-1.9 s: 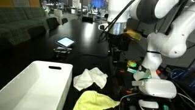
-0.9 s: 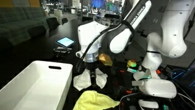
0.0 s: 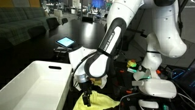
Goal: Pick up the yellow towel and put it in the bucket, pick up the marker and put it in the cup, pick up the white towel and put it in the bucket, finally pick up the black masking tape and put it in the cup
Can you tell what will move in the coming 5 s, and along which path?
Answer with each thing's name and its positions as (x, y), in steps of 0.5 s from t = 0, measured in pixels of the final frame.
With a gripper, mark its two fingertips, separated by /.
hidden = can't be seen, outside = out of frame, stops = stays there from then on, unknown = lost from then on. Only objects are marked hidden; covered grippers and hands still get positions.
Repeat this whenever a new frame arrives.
yellow towel: (93, 102) (93, 102) (93, 102) (92, 102) (89, 99) (85, 94) (84, 96) (84, 101) (84, 105) stops
green marker: hidden hidden hidden (83, 97) (82, 93) (80, 86) (79, 89) (78, 94) hidden hidden hidden
gripper: (90, 94)/(89, 105) (89, 90)/(86, 100) (89, 91)/(86, 100) (88, 94)/(87, 98) (86, 91)/(86, 94) (84, 84)/(83, 87) (84, 82)/(83, 85) (80, 93)/(79, 100) (77, 90)/(79, 104) (84, 94)/(90, 107) (89, 102)/outside

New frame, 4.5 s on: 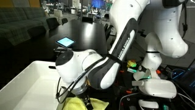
yellow towel: (84, 106) (84, 106) (83, 104) (82, 102) (84, 97) (88, 83) (86, 70) (75, 63) (56, 64) (47, 75) (43, 91)
green marker: hidden hidden hidden hidden hidden (82, 98) (83, 97) (90, 98) (97, 100) (101, 102) (104, 103)
gripper: (85, 95)/(90, 107) (89, 103)/outside (89, 105)/outside (90, 104)/(91, 107) (90, 90)/(91, 91) (92, 71)/(92, 72) (93, 56)/(93, 57) (79, 45)/(79, 46) (58, 47)/(57, 49) (43, 56)/(42, 57) (44, 61)/(37, 65)

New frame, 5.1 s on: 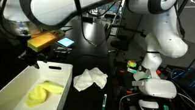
green marker: (104, 103) (100, 102) stops
gripper: (45, 61)/(38, 66) (60, 64)/(52, 77) (76, 68)/(74, 81) (89, 72)/(92, 83) (91, 72)/(97, 81) (90, 75)/(98, 83) (91, 83)/(100, 90) (91, 87)/(101, 94) (94, 91)/(104, 98) (94, 93)/(105, 99) (92, 95)/(103, 100)

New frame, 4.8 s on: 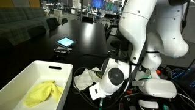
green marker: (101, 102) (101, 102) (101, 102) (101, 102) (101, 102) (100, 101) (99, 99) (97, 97) (96, 96) (93, 98) (90, 101)
gripper: (92, 94)/(103, 99) (92, 96)/(103, 101) (93, 96)/(103, 101) (93, 96)/(103, 100) (93, 95)/(103, 99) (95, 96)/(102, 98) (96, 95)/(99, 96) (96, 92)/(98, 93) (94, 90)/(97, 91) (92, 95)/(94, 96) (90, 98)/(93, 99)

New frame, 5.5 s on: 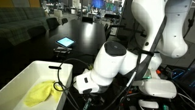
gripper: (86, 103)/(89, 105) (80, 109)/outside outside outside outside outside outside outside outside outside outside

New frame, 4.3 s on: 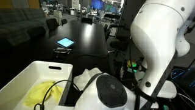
gripper: outside outside outside outside (80, 85)/(85, 100) (85, 81)/(86, 93) (87, 83)/(88, 93) (88, 85)/(89, 95) (87, 84)/(87, 92) (86, 83)/(86, 91) (85, 85)/(85, 90)

